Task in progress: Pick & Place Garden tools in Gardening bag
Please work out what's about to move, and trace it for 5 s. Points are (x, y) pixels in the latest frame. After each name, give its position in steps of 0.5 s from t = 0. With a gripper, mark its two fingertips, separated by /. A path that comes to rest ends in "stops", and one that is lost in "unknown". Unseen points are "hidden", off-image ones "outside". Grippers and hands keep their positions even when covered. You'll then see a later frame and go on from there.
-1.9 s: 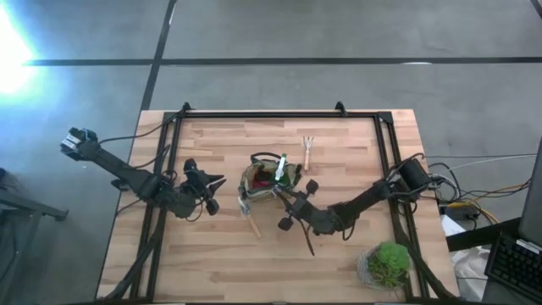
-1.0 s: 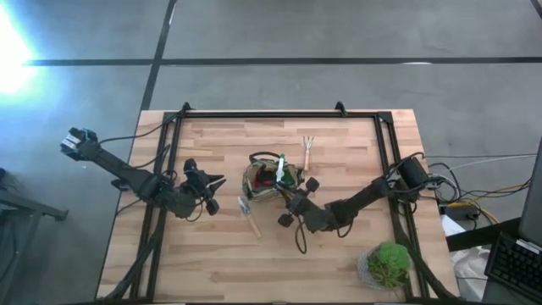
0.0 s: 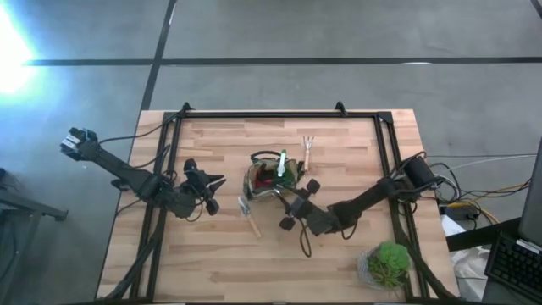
small metal hand rake: (280, 195) (279, 198) (279, 198) (279, 198) (279, 198) (279, 198) (279, 198) (281, 198) (288, 195) (295, 191) (299, 187)
robot's left gripper: (224, 176)/(226, 179) (224, 176)/(226, 179) (224, 176)/(226, 179) (224, 175)/(226, 178) (221, 164)/(223, 166) (234, 159)/(236, 162) (242, 161)/(244, 164) (247, 167)/(249, 170) (251, 175)/(252, 178) (254, 188)/(255, 191) (258, 200)/(259, 203)
robot's right gripper: (278, 193)/(283, 186) (282, 201)/(286, 194) (292, 198)/(296, 192) (303, 207)/(305, 201) (302, 219)/(303, 215) (302, 215)/(302, 213) (299, 202)/(299, 202) (296, 188)/(296, 188) (295, 180)/(295, 180) (295, 175)/(295, 175) (294, 169)/(294, 169)

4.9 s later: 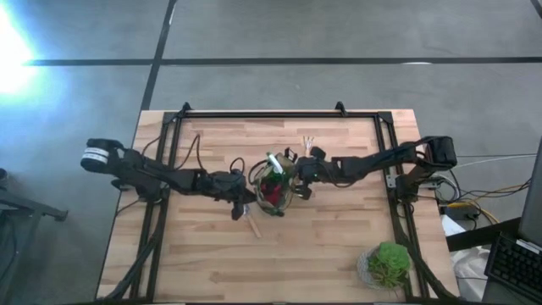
robot's left gripper: (256, 197)/(257, 200) (261, 208)/(262, 211) (250, 197)/(250, 200) (242, 193)/(243, 196) (239, 194)/(240, 197) (237, 194)/(238, 198) (240, 208)/(240, 212) (240, 209)/(238, 219) (247, 213)/(240, 223) (251, 217)/(245, 226) (256, 224)/(249, 232)
robot's right gripper: (294, 171)/(294, 171) (293, 166)/(293, 166) (299, 166)/(299, 166) (308, 171)/(308, 171) (321, 170)/(321, 170) (333, 169)/(333, 169) stops

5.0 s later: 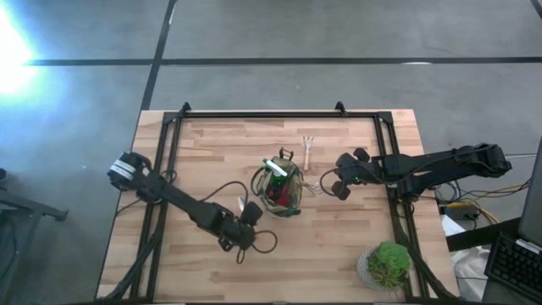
wooden-handled trowel: (249, 217) (249, 217) (250, 217) (246, 219) hidden hidden hidden hidden (230, 168) (238, 171) (246, 174)
robot's left gripper: (256, 224)/(249, 232) (260, 229)/(252, 236) (258, 230)/(252, 236) (256, 233)/(254, 235) (258, 235)/(256, 238) (265, 238)/(264, 241) (268, 226)/(267, 230) (240, 182)/(241, 186) (230, 157)/(231, 161) (240, 160)/(241, 164) (255, 170)/(255, 174)

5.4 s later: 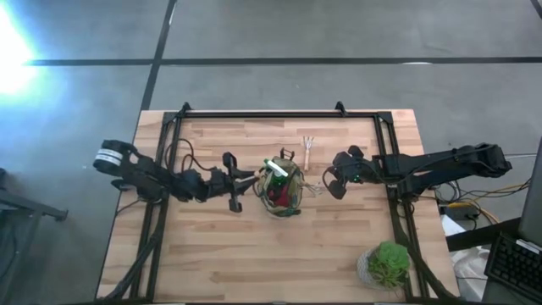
wooden-handled trowel: (252, 177) (253, 182) (254, 185) (255, 185) (255, 189) (257, 194) stops
green and white spray bottle: (277, 173) (277, 174) (276, 175) (275, 175) (273, 178) (273, 181) stops
robot's left gripper: (258, 174)/(259, 177) (258, 179)/(258, 183) (259, 183)/(260, 187) (258, 178)/(259, 181) (260, 192)/(260, 196) (261, 189)/(261, 193) (265, 195)/(265, 199) (265, 197)/(265, 201) (267, 189)/(266, 203) (262, 179)/(261, 196) (251, 173)/(250, 189)

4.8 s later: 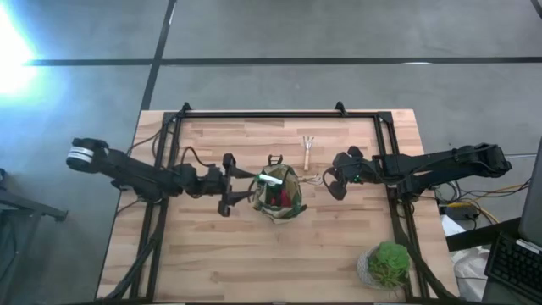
robot's left gripper: (256, 176)/(256, 192) (243, 173)/(242, 185) (232, 184)/(232, 184) (237, 189)/(236, 189) stops
robot's right gripper: (327, 171)/(327, 171) (333, 174)/(333, 174) (337, 173)/(337, 173) (336, 166)/(336, 166) (321, 144)/(321, 144) (309, 146)/(309, 146) (307, 143)/(308, 143) (305, 145)/(312, 145) (304, 153)/(310, 153) (308, 154)/(312, 154) (314, 157)/(317, 157)

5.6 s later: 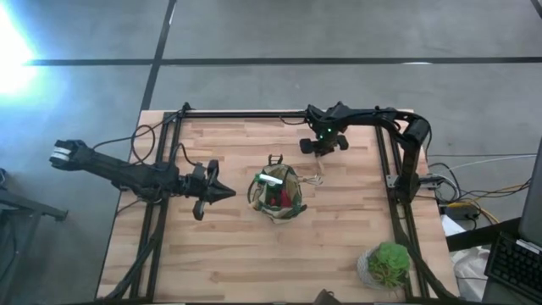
wooden-handled three-prong fork: (318, 158) (320, 151) (322, 140) (305, 129) (294, 140) (286, 155) (296, 177) (295, 182) (289, 187) (284, 192) (279, 197)
robot's right gripper: (315, 157)/(317, 157) (316, 151)/(317, 150) (317, 139)/(319, 138) (306, 123)/(307, 122) (285, 137)/(286, 135) (282, 158)/(283, 156) (290, 178)/(290, 176) (291, 184)/(291, 181) (282, 191)/(282, 188) (269, 195)/(269, 193) (270, 202)/(270, 199)

